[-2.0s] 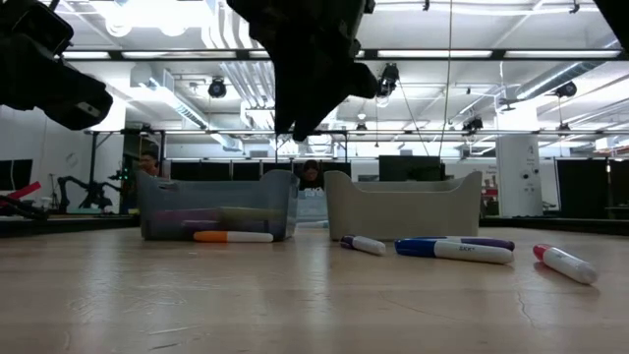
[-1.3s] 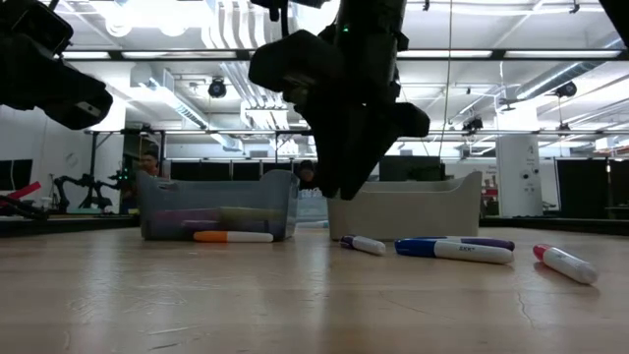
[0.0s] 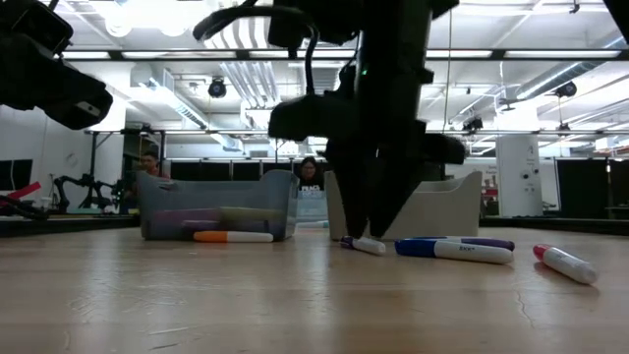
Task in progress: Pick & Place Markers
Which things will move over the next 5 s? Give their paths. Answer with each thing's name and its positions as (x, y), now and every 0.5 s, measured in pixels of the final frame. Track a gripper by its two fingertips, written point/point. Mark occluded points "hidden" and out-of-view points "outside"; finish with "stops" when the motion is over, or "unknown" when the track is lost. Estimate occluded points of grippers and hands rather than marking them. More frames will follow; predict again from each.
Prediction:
purple-capped white marker: (363, 245) (317, 248) (271, 251) (253, 252) (253, 252) (253, 251) (253, 250) (253, 250) (266, 224) (289, 182) (312, 140)
robot's right gripper: (357, 236)/(376, 235) (333, 248)/(345, 249) (283, 229)/(284, 230) (215, 183)/(222, 188) (235, 203)/(257, 211) (262, 225)/(277, 226) (270, 247)/(283, 246) (281, 266)/(290, 262) (267, 254)/(269, 253) (275, 172)/(277, 172) (310, 123)/(311, 123)

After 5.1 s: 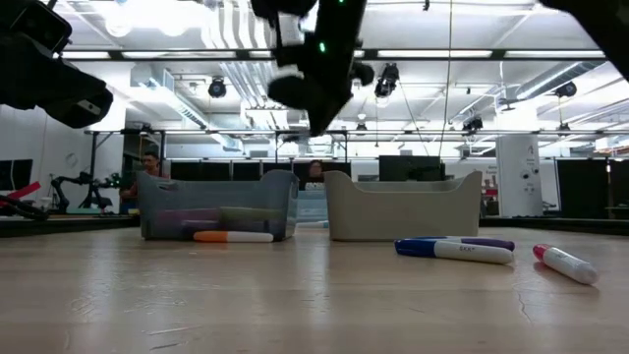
purple-capped white marker: (316, 132) (322, 182) (324, 224) stops
blue-capped white marker: (454, 251) (454, 251) (454, 251) (454, 251) (454, 251) (454, 251) (448, 251) (406, 233) (344, 201) (301, 160) (299, 123)
robot's left gripper: (91, 93)/(91, 93) (91, 93)/(91, 93) (91, 93)/(91, 93) (91, 93)/(91, 93) (91, 93)/(91, 93) (91, 93)/(91, 93) (91, 93)/(91, 93) (91, 93)/(91, 93) (91, 93)/(91, 93) (94, 98)/(94, 98) (100, 106)/(100, 106)
robot's right gripper: (316, 133)/(317, 133) (320, 180)/(321, 180) (313, 181)/(324, 182) (308, 142)/(317, 147) (313, 114)/(322, 120) (424, 173)/(435, 174) (454, 233)/(464, 231) (447, 269)/(453, 268) (390, 251)/(394, 251) (273, 145)/(276, 147) (297, 122)/(299, 122)

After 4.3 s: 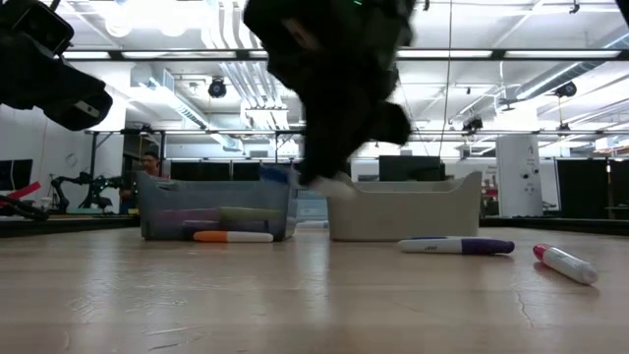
blue-capped white marker: (307, 182) (294, 127) (322, 145) hidden hidden hidden hidden hidden hidden hidden hidden
red-capped white marker: (565, 264) (565, 264) (565, 264) (565, 264) (565, 264) (565, 264) (565, 264) (565, 264) (565, 264) (562, 261) (553, 260)
robot's left gripper: (91, 94)/(91, 94) (97, 103)/(97, 103) (105, 109)/(105, 109) (105, 109)/(105, 109) (105, 109)/(105, 109) (105, 108)/(105, 108) (104, 105)/(104, 105) (100, 100)/(100, 100) stops
robot's right gripper: (311, 187)/(315, 189) (289, 121)/(291, 121) (321, 146)/(322, 146) (328, 180)/(330, 181) (325, 182)/(335, 184) (322, 142)/(330, 147) (334, 97)/(338, 106) (421, 99)/(441, 113) (554, 200)/(586, 206) (548, 262)/(575, 266) (576, 279)/(584, 280)

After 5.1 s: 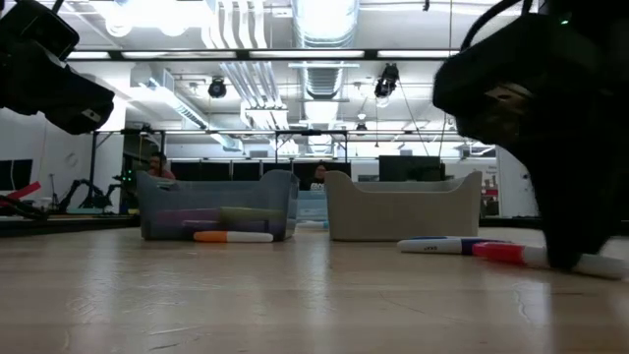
red-capped white marker: (550, 260) (348, 188) (234, 232) (214, 242) (204, 244) (204, 244) (199, 246) (202, 208) (246, 141) (297, 148) (314, 184)
robot's right gripper: (557, 277)/(561, 277) (358, 196)/(361, 198) (272, 117)/(272, 118) (215, 92)/(216, 94) (195, 207)/(210, 211) (200, 246)/(209, 244) (209, 261)/(214, 262) (173, 222)/(177, 223) (252, 128)/(254, 128) (297, 155)/(299, 154) (313, 178)/(319, 177)

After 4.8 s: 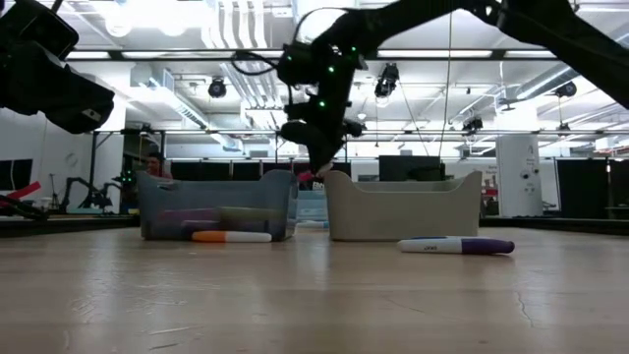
red-capped white marker: (316, 172) (311, 201) (308, 224) stops
translucent gray bin: (217, 207) (217, 207) (217, 207) (217, 207) (217, 207) (213, 207) (209, 207) (202, 207) (197, 207) stops
robot's right gripper: (312, 171)/(315, 170) (313, 187)/(324, 185) (298, 182)/(310, 181) (254, 151)/(265, 152) (195, 143)/(208, 145) (228, 207)/(241, 205) (228, 227)/(241, 221) (230, 240)/(240, 234) (217, 207)/(227, 201) (244, 229)/(254, 221) (251, 243)/(261, 237)

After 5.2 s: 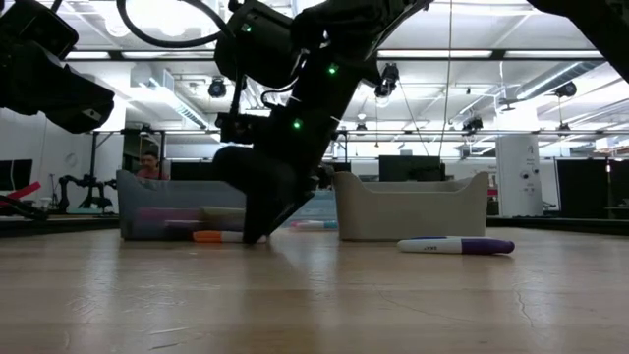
orange-capped white marker: (230, 237) (222, 239) (219, 239) (218, 239) (220, 239) (180, 228) (185, 171) (232, 164) (272, 166) (292, 174) (308, 184)
robot's right gripper: (247, 249)/(258, 244) (235, 248)/(242, 245) (227, 251)/(238, 253) (211, 228)/(236, 231) (221, 265)/(239, 264) (210, 253)/(213, 252) (198, 164)/(201, 165) (242, 158)/(245, 158) (277, 163)/(279, 163) (313, 167)/(314, 166) (321, 181)/(327, 179)

